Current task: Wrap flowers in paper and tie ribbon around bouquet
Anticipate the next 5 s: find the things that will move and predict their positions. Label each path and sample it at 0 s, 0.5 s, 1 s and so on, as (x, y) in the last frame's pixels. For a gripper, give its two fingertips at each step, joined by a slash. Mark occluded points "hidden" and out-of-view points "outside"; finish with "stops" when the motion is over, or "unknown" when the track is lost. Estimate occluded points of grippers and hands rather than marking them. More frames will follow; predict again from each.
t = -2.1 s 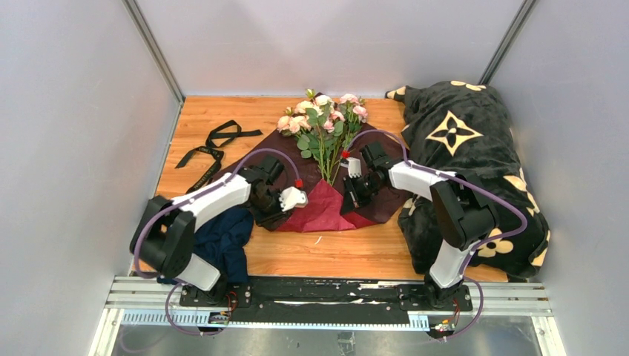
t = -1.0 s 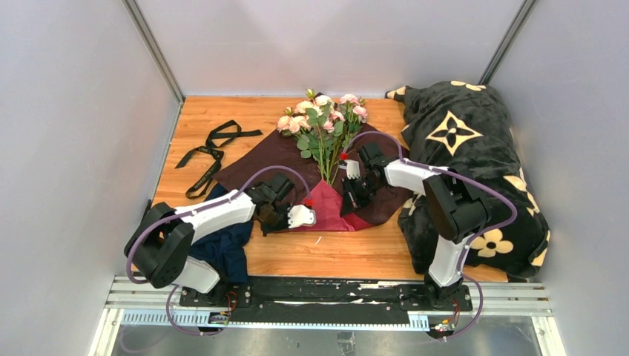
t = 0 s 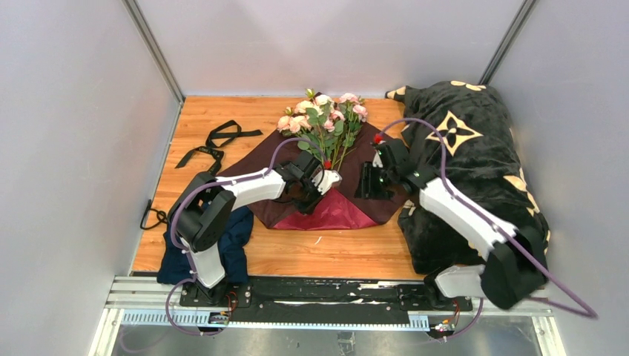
burgundy wrapping paper: (316, 178) (316, 178) (316, 178) (314, 178) (306, 177) (299, 174) (298, 167) (298, 167) (298, 167) (296, 170) (292, 175)
robot's left gripper: (312, 212)/(313, 213) (312, 212)/(313, 213) (312, 212)/(312, 213) (325, 202)/(326, 205) (323, 202)/(325, 204) (321, 200)/(323, 202) (292, 170)/(303, 175) (276, 159)/(293, 159) (306, 174)/(307, 173) (295, 181)/(295, 181) (294, 182)/(294, 182)
robot's right gripper: (355, 196)/(366, 197) (353, 221)/(369, 230) (366, 220)/(366, 220) (366, 219)/(366, 219) (354, 206)/(354, 206) (322, 205)/(322, 205) (316, 211)/(316, 211) (315, 212)/(315, 212) (316, 212)/(316, 212) (308, 229)/(313, 218) (311, 219)/(311, 219)

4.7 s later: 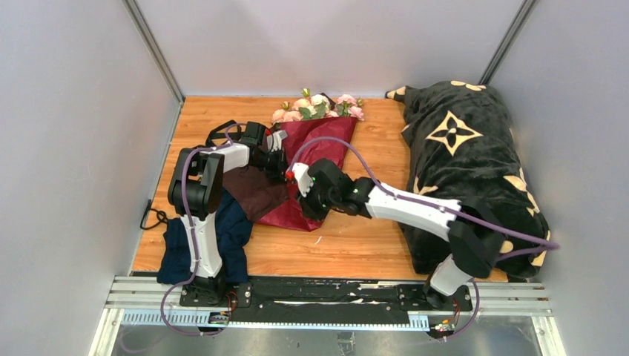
bunch of pink roses: (316, 125) (310, 127) (304, 128) (303, 129) (309, 131) (322, 135) stops
burgundy wrapping paper: (294, 172) (290, 177) (286, 182) (285, 183) (290, 186) (301, 192) (302, 194) (301, 194) (300, 194) (304, 192) (314, 189)
robot's left gripper: (295, 181)/(295, 181) (295, 184)/(295, 184) (290, 189)/(290, 189) (290, 189)/(290, 189) (290, 189)/(290, 189) (312, 200)/(312, 200) (314, 201)/(314, 201) (289, 188)/(307, 193) (216, 195)/(238, 187) (239, 191)/(239, 191) (322, 167)/(322, 167)
robot's right gripper: (303, 215)/(305, 212) (325, 225)/(325, 225) (325, 213)/(325, 213) (328, 224)/(337, 220) (322, 187)/(330, 187) (352, 196)/(353, 196) (326, 190)/(326, 190) (316, 205)/(316, 205) stops

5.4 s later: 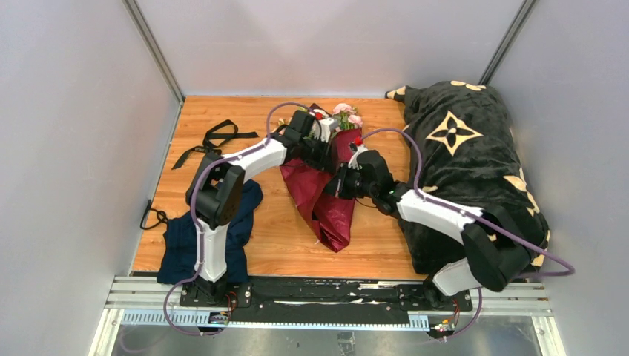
burgundy wrapping paper: (323, 186) (325, 185) (327, 184) (328, 195) stops
robot's left gripper: (335, 170)/(335, 170) (333, 178)/(333, 178) (359, 168)/(359, 168) (350, 185)/(350, 185) (350, 184)/(350, 184) (350, 184)/(350, 184) (344, 177)/(349, 188) (336, 241)/(336, 245) (326, 269)/(321, 281) (328, 248)/(327, 250) (328, 254)/(327, 257)
robot's right gripper: (322, 189)/(322, 189) (351, 195)/(358, 197) (340, 196)/(340, 196) (350, 204)/(350, 204) (353, 193)/(365, 194) (350, 197)/(350, 197) (353, 199)/(353, 199) (352, 199)/(352, 199) (353, 198)/(353, 198) (355, 197)/(355, 197) (361, 180)/(372, 179)

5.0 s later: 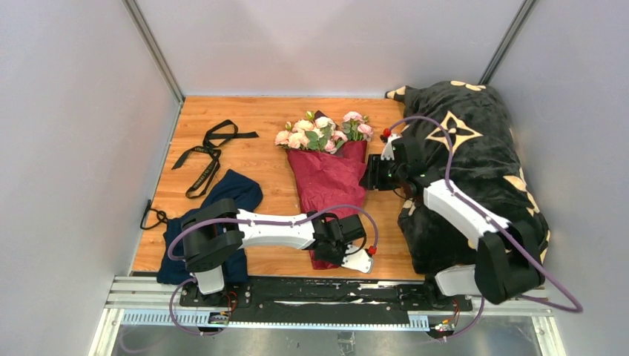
black ribbon: (211, 152) (211, 152) (211, 152) (211, 152) (211, 152) (211, 152) (211, 152) (211, 152) (212, 147) (222, 115) (263, 188)
robot's left gripper: (328, 254)/(327, 257) (329, 252)/(327, 257) (329, 252)/(327, 257) (329, 252)/(326, 257) (328, 234)/(319, 261) (230, 112)/(252, 128) (208, 144)/(220, 148) (210, 147)/(220, 151) (220, 147)/(220, 147) (224, 124)/(224, 124) (304, 252)/(304, 252)
robot's right gripper: (360, 183)/(371, 182) (349, 185)/(355, 184) (351, 188)/(365, 187) (338, 185)/(347, 187) (340, 196)/(340, 196) (346, 198)/(346, 198) (346, 198)/(346, 198) (346, 198)/(346, 198) (346, 198)/(346, 198) (348, 196)/(348, 196) (348, 192)/(348, 192)

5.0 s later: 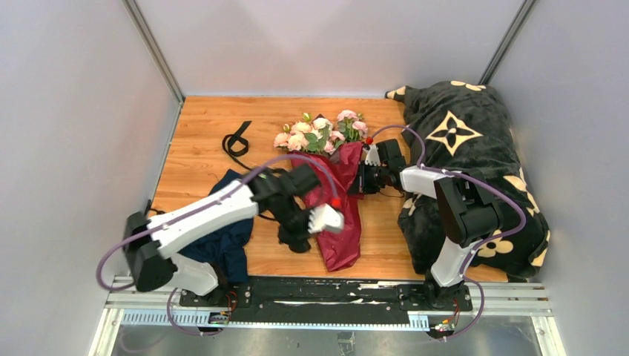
bunch of pink roses: (321, 144) (317, 136) (313, 138) (310, 146) (308, 158) (313, 158) (316, 157) stops
burgundy wrapping paper: (331, 200) (329, 186) (314, 190) (295, 203) (293, 224) (297, 221) (300, 218) (300, 218) (317, 215) (327, 217) (327, 219)
black ribbon: (260, 187) (292, 205) (300, 213) (301, 216) (301, 216) (301, 216) (304, 213) (309, 205) (342, 184) (354, 187) (335, 189)
robot's left gripper: (301, 248)/(301, 248) (361, 276)/(357, 282) (327, 190)/(325, 221) (209, 167)/(232, 178) (291, 208)/(298, 228) (299, 217)/(306, 235) (298, 216)/(306, 235) (298, 215)/(306, 234) (325, 216)/(331, 236) (329, 217)/(335, 239) (331, 219)/(332, 244)
robot's right gripper: (348, 192)/(348, 192) (347, 176)/(347, 176) (341, 164)/(341, 164) (313, 197)/(313, 197) (313, 219)/(313, 219) (333, 216)/(343, 216) (351, 268)/(370, 265) (393, 204)/(393, 204) (475, 110)/(475, 110) (373, 139)/(373, 139) (318, 176)/(318, 176)

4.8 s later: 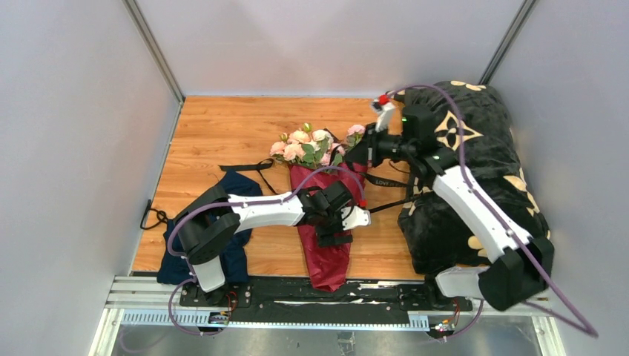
black ribbon: (339, 187) (327, 193) (320, 193) (320, 193) (321, 193) (323, 194) (330, 219) (326, 223) (327, 216) stops
robot's left gripper: (330, 219)/(333, 244) (328, 219)/(326, 245) (298, 162)/(301, 190) (245, 161)/(262, 171) (261, 161)/(267, 164) (281, 165)/(281, 165) (349, 215)/(349, 215) (331, 219)/(331, 219) (332, 199)/(332, 199) (332, 196)/(333, 198) (322, 182)/(322, 197)
robot's right gripper: (343, 158)/(343, 158) (317, 195)/(317, 195) (321, 203)/(321, 203) (321, 202)/(321, 202) (322, 203)/(322, 203) (322, 203)/(322, 203) (321, 203)/(321, 203) (317, 187)/(317, 187) (323, 192)/(331, 192) (354, 175)/(361, 176) (353, 209)/(359, 209)

